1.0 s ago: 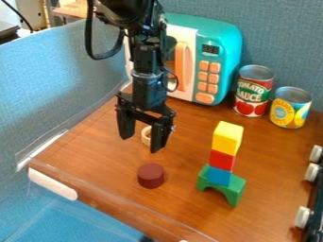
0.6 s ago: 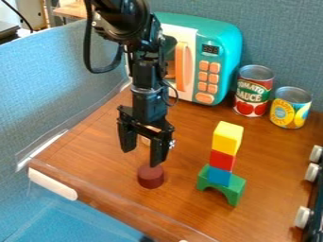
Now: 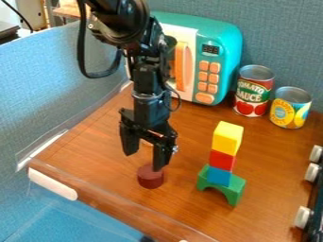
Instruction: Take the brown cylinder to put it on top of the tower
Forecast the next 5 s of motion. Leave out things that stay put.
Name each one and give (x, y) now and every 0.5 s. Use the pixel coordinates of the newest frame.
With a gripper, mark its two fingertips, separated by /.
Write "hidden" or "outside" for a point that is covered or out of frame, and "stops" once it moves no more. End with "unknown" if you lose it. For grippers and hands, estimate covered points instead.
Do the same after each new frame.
brown cylinder: (151, 176) (151, 176) (151, 176) (150, 175) (146, 160) (146, 98) (167, 35) (195, 47) (213, 87) (228, 115) (229, 119)
black robot gripper: (130, 154)/(158, 170) (130, 159)/(160, 174) (133, 171)/(163, 185) (133, 173)/(161, 186) (129, 159)/(156, 171) (129, 98)/(157, 108) (150, 35)/(179, 46) (177, 44)/(207, 59) (195, 82)/(223, 101) (212, 108)/(238, 129) (212, 112)/(237, 134)

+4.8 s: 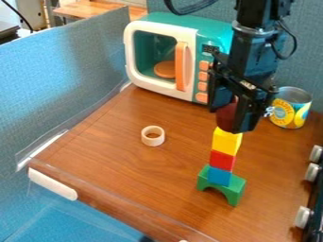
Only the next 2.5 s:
brown cylinder: (230, 118) (227, 120) (223, 119) (233, 125) (230, 124) (226, 123)
black robot gripper: (213, 111)/(239, 132) (210, 113)/(235, 135) (206, 112)/(231, 134) (216, 118)/(242, 140) (212, 117)/(238, 139) (209, 117)/(234, 139)

